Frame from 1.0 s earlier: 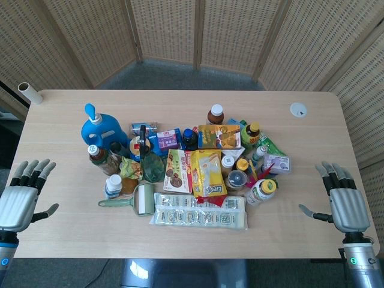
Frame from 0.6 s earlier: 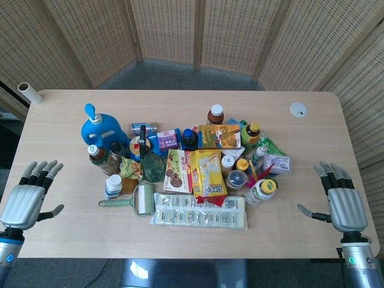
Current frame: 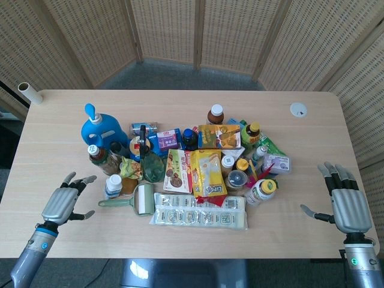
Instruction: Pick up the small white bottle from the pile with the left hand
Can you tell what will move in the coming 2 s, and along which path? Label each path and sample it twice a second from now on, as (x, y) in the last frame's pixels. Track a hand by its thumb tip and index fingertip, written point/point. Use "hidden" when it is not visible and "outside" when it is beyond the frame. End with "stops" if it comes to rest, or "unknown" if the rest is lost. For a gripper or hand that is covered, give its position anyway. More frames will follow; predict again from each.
left hand: (94, 212)/(95, 177) (103, 209)/(101, 175) (104, 207)/(103, 171) (115, 202)/(114, 179) (106, 196)/(103, 167)
right hand: (301, 205)/(319, 165) (304, 206)/(322, 166) (304, 205)/(323, 165) (313, 207)/(334, 167) (308, 206)/(328, 166)

